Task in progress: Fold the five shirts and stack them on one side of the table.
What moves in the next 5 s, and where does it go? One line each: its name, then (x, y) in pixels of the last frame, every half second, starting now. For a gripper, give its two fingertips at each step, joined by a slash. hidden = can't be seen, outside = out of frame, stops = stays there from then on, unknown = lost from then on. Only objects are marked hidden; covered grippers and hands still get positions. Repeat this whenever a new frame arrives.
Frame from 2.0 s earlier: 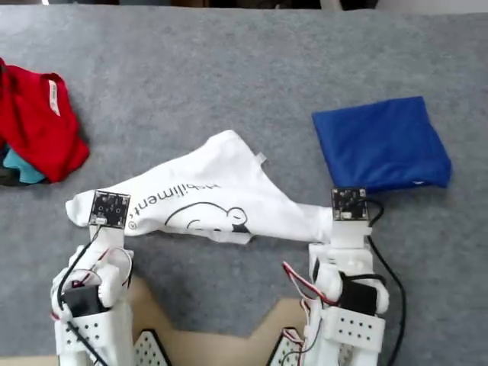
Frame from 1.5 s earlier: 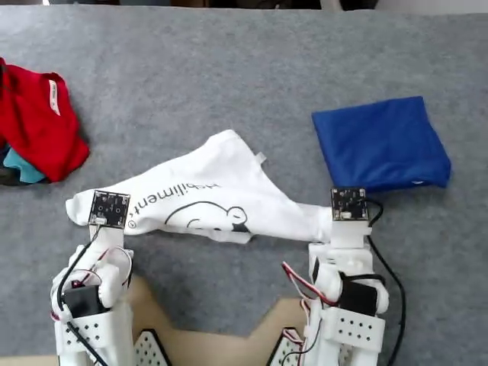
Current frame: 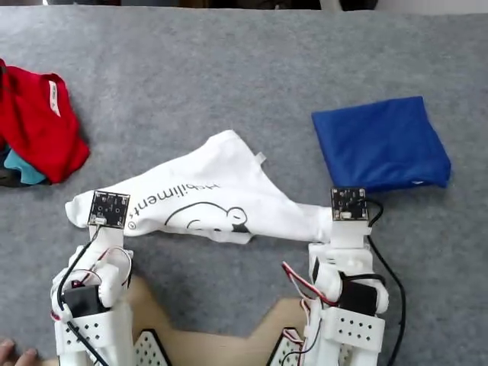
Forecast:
white printed T-shirt: (212, 198) (212, 205) (212, 211) (212, 213) (212, 213) (212, 213) (212, 213) (212, 213) (217, 212) (220, 215) (220, 215)
left gripper: (120, 247)/(114, 246) (119, 248)/(113, 247) (118, 248)/(112, 247) (117, 250)/(110, 248) (96, 248)/(87, 247) (74, 247)/(64, 246) (55, 234)/(43, 235) (54, 210)/(37, 210) (109, 162)/(81, 156) (211, 130)/(187, 128) (227, 145)/(204, 148)
right gripper: (340, 239)/(346, 239) (340, 239)/(346, 239) (340, 239)/(346, 239) (339, 239)/(345, 239) (337, 239)/(343, 239) (335, 239)/(341, 239) (330, 238)/(337, 238) (335, 229)/(341, 229) (372, 211)/(380, 211) (383, 246)/(389, 244) (371, 254)/(377, 252)

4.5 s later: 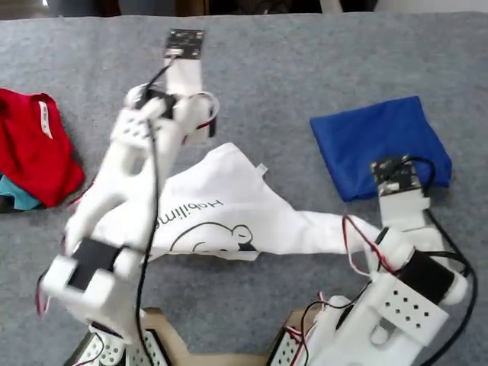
white printed T-shirt: (220, 215) (220, 215) (217, 219) (198, 213) (204, 226) (202, 222) stops
left gripper: (211, 130)/(187, 128) (227, 145)/(204, 148) (205, 167)/(195, 166) (167, 151)/(160, 149) (158, 194)/(145, 190) (140, 150)/(111, 160) (180, 154)/(153, 163) (191, 155)/(163, 164) (194, 156)/(166, 164) (195, 160)/(166, 166) (185, 168)/(160, 169)
right gripper: (383, 246)/(389, 244) (371, 254)/(377, 252) (369, 254)/(376, 252) (365, 257)/(371, 255) (358, 249)/(364, 246) (364, 263)/(370, 259) stops

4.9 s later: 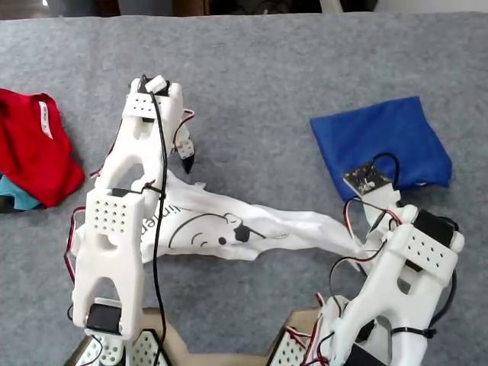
white printed T-shirt: (202, 222) (197, 214) (193, 189) (191, 160) (197, 184) (197, 186) (197, 186) (197, 186) (202, 191) (209, 208) (209, 208)
left gripper: (188, 173)/(161, 173) (172, 149)/(158, 150) (151, 104)/(144, 106) (120, 61)/(112, 63) (87, 117)/(79, 120) (92, 169)/(85, 172) (93, 173)/(85, 176) (93, 176)/(85, 179) (92, 174)/(84, 178) (88, 165)/(80, 168) (90, 168)/(83, 171)
right gripper: (364, 262)/(371, 259) (365, 257)/(376, 252) (393, 221)/(414, 215) (398, 162)/(428, 153) (280, 166)/(295, 151) (262, 177)/(275, 157) (274, 175)/(287, 155) (282, 178)/(295, 158) (288, 202)/(298, 191) (300, 237)/(306, 231) (289, 212)/(299, 204)

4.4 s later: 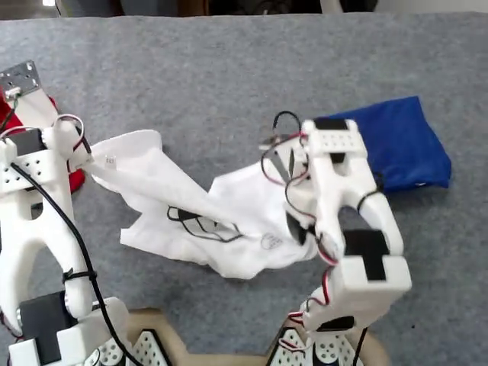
white printed T-shirt: (209, 207) (209, 208) (209, 208) (209, 209) (209, 209) (209, 209) (208, 203) (211, 184) (237, 194) (263, 205) (265, 199)
left gripper: (88, 165)/(80, 168) (90, 167)/(82, 170) (92, 170)/(84, 173) (94, 172)/(86, 175) (94, 172)/(86, 175) (94, 172)/(86, 175) (92, 165)/(84, 168) (83, 135)/(75, 140) outside outside outside
right gripper: (302, 242)/(308, 236) (291, 217)/(300, 209) (281, 192)/(292, 182) (270, 166)/(284, 155) (264, 170)/(277, 158) (264, 172)/(275, 162) (269, 157)/(275, 153) (283, 107)/(290, 104) outside outside outside

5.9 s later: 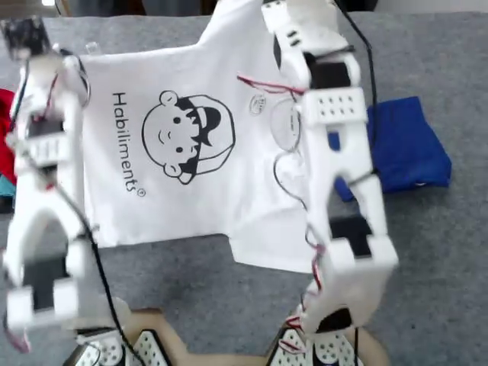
white printed T-shirt: (207, 142) (210, 157) (214, 177) (215, 182) (215, 187) (215, 190) (215, 192) (215, 193) (214, 194) stops
left gripper: (81, 77)/(72, 79) (95, 98)/(87, 100) (108, 142)/(100, 143) (110, 181)/(103, 182) (101, 197)/(93, 197) (98, 210)/(90, 209) (96, 219)/(88, 218) (95, 225)/(88, 225) (99, 229)/(87, 229) (105, 230)/(86, 233) (91, 234)/(70, 241)
right gripper: (284, 6)/(294, 5) (279, 37)/(288, 35) (274, 83)/(282, 81) (281, 125)/(288, 122) (311, 170)/(318, 166) (322, 208)/(328, 204) (322, 222)/(329, 218) (322, 233)/(329, 229) (322, 240)/(330, 236) (323, 246)/(332, 240) (317, 234)/(333, 225)

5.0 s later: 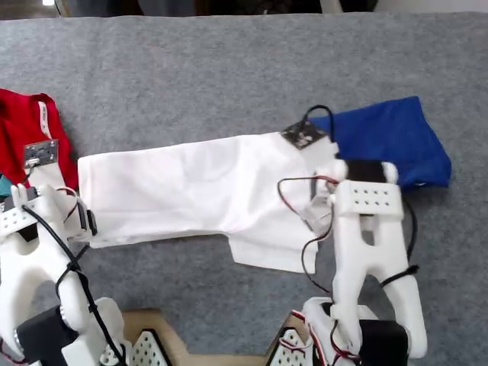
left gripper: (91, 234)/(70, 241) (34, 226)/(19, 239) (47, 239)/(35, 251) (50, 242)/(37, 254) (50, 242)/(37, 254) (50, 242)/(37, 254) (49, 241)/(37, 252) (48, 239)/(35, 250) (43, 238)/(31, 250) stops
right gripper: (317, 234)/(333, 225) (285, 200)/(301, 191) (250, 204)/(266, 195) (258, 250)/(272, 238) (267, 244)/(282, 232) (274, 253)/(289, 242) (259, 257)/(273, 245) (245, 254)/(257, 240) (267, 256)/(277, 241) (275, 271)/(281, 256) (266, 278)/(271, 263)

